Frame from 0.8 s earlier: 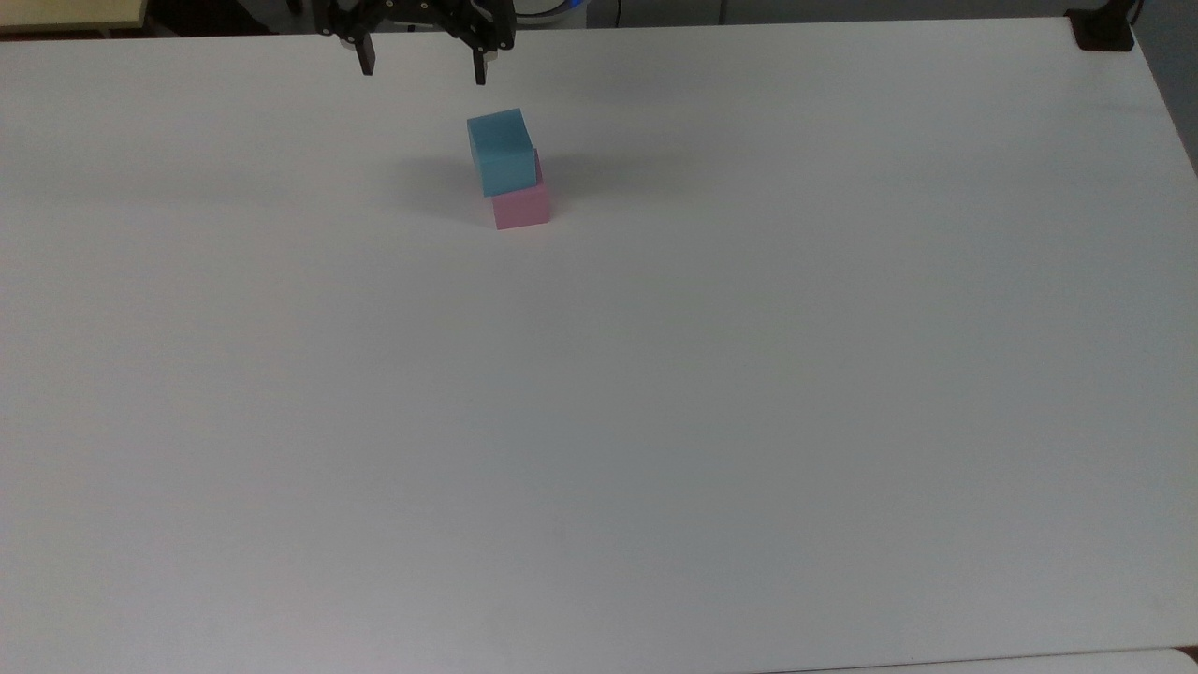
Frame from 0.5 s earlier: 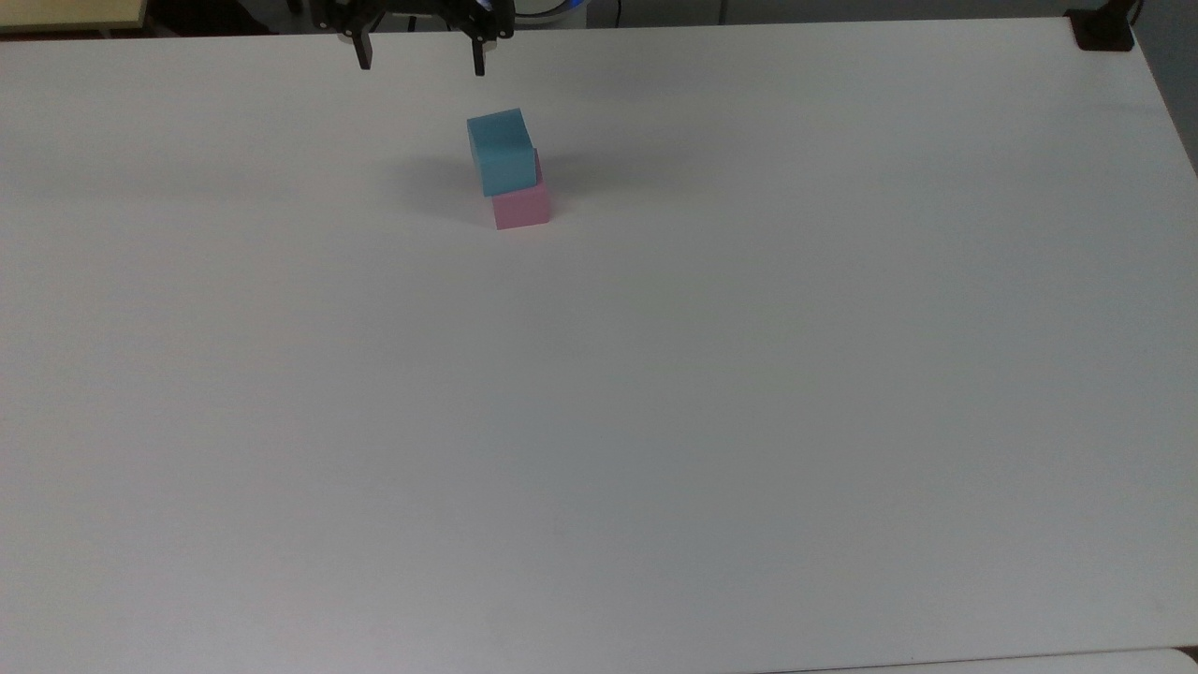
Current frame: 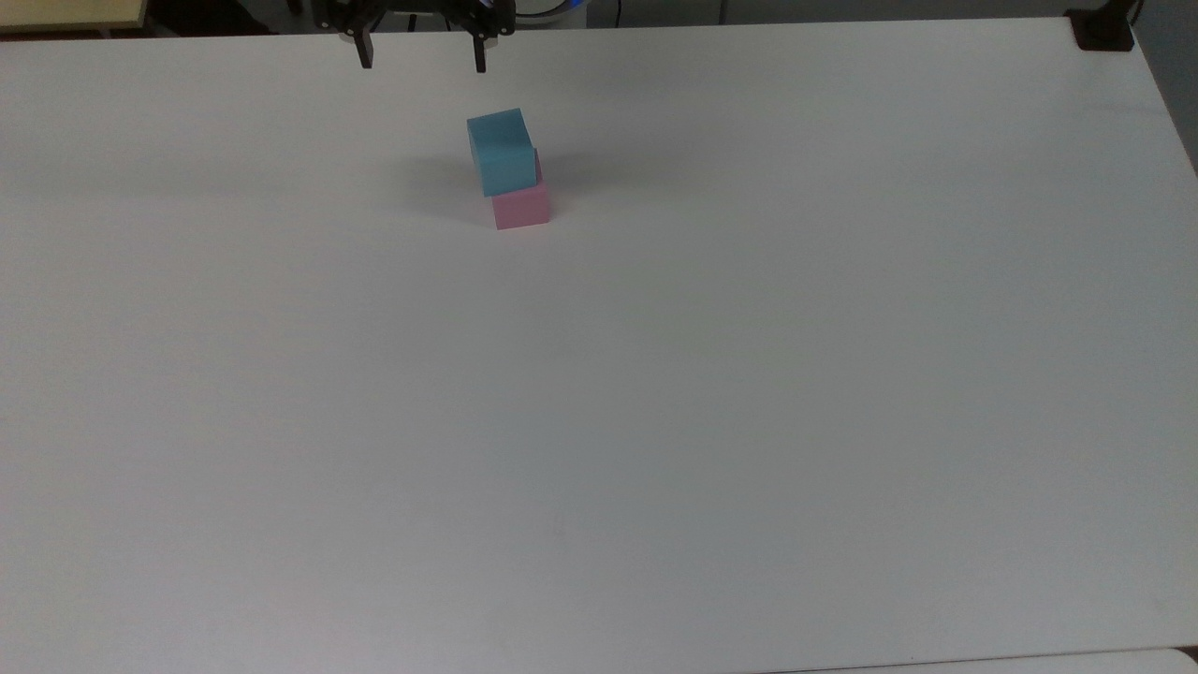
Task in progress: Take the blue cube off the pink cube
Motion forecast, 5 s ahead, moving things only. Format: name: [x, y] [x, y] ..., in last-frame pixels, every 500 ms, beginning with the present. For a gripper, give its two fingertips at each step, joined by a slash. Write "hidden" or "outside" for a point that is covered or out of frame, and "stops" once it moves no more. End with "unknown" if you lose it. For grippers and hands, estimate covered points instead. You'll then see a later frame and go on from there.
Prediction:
blue cube: [502, 152] [502, 152] [502, 152] [502, 152] [504, 153] [498, 147] [314, 98] [189, 128] [187, 175] [185, 183] [182, 183]
black robot gripper: [367, 67]/[481, 71] [418, 85]/[520, 79] [454, 119]/[546, 106] [461, 146]/[547, 129] [472, 153]/[535, 140] [468, 146]/[524, 131] [280, 81]/[343, 89] [154, 114]/[218, 122] [153, 165]/[212, 168] [123, 158]/[203, 161] [92, 142]/[193, 146]

